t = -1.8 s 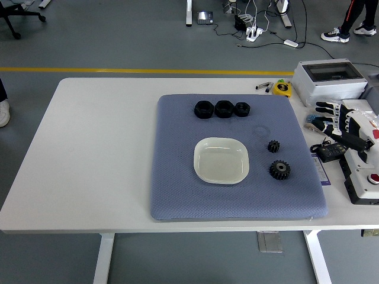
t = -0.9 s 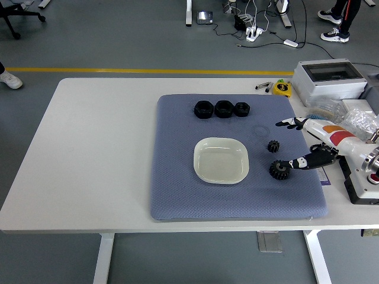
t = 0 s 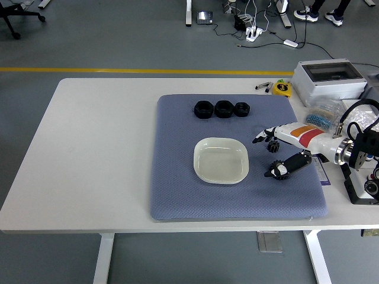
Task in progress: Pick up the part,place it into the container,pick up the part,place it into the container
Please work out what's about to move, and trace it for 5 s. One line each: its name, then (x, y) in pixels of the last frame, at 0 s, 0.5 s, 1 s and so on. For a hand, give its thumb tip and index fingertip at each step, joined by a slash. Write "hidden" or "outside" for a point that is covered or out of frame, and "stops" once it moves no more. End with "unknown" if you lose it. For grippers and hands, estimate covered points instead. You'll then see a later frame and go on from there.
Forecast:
large black gear: (280, 170) (280, 170) (280, 170) (280, 170) (278, 171) (275, 171) (275, 171) (274, 170) (280, 159) (257, 147) (217, 149)
white and black robot hand: (265, 175)/(253, 142) (271, 180)/(261, 153) (280, 182)/(270, 157) (284, 181)/(278, 160) (282, 182)/(279, 162) (279, 181)/(275, 162) (277, 180)/(275, 162) (277, 179)/(275, 160) (281, 168)/(281, 150) (258, 156)/(258, 138) (219, 159)/(217, 140)

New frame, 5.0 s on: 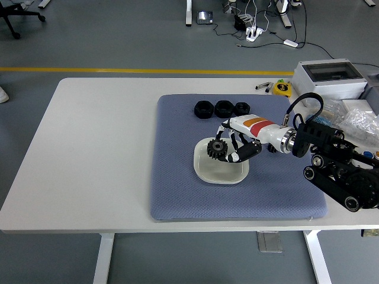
large black gear: (217, 149) (221, 154) (223, 157) stops
white and black robot hand: (219, 159)/(217, 140) (225, 162)/(214, 128) (242, 156)/(230, 115) (265, 149)/(262, 115) (268, 155)/(271, 132) (267, 155)/(273, 138) (269, 153)/(276, 138) (269, 150)/(275, 140) (268, 149)/(277, 144) (265, 151)/(277, 146) (262, 146)/(277, 142)

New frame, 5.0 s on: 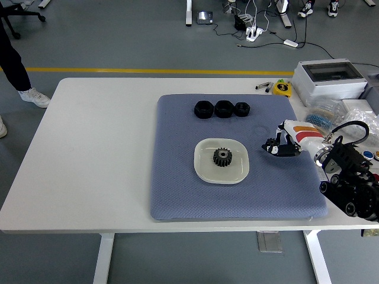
small black gear: (272, 144) (241, 147) (219, 151) (221, 153) stops
white and black robot hand: (262, 146)/(277, 142) (233, 152)/(246, 145) (212, 157)/(224, 147) (218, 162)/(225, 147) (225, 155)/(229, 136) (244, 115)/(250, 97) (283, 71)/(289, 57) (325, 65)/(314, 58) (339, 92)/(316, 92) (329, 123)/(310, 125) (311, 121)/(291, 129)

